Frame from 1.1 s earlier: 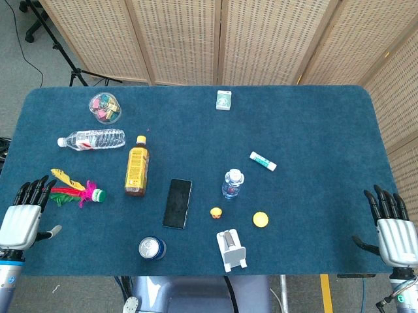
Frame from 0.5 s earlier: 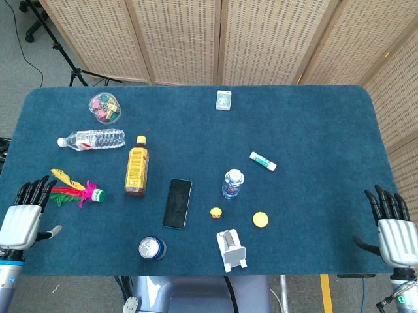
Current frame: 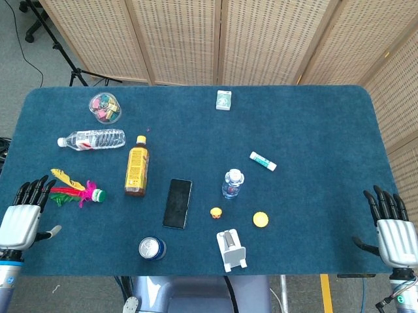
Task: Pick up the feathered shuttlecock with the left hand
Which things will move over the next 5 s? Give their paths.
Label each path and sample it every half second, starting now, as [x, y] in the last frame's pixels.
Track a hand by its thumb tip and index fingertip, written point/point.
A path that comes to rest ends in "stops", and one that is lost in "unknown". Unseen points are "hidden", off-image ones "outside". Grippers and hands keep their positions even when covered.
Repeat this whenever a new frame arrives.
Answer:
colorful feathered shuttlecock: [76, 191] [76, 191] [76, 191] [76, 191] [76, 191] [76, 191] [76, 191] [76, 189] [74, 181] [72, 167] [75, 157]
left robot hand: [60, 227]/[55, 181] [52, 215]/[50, 179] [41, 206]/[41, 182] [38, 201]/[39, 185] [41, 197]/[41, 185] [45, 194]/[45, 185] [44, 192]/[44, 187] [42, 188]/[43, 185] [44, 174]/[45, 172] [53, 158]/[53, 156] [58, 161]/[58, 157]

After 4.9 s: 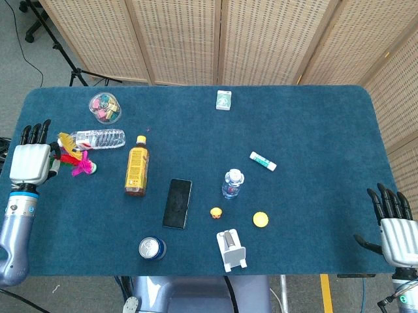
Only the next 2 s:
left robot hand: [58, 161]/[58, 158] [59, 160]/[59, 151] [61, 160]/[60, 134] [55, 200]/[47, 156] [56, 227]/[54, 179]

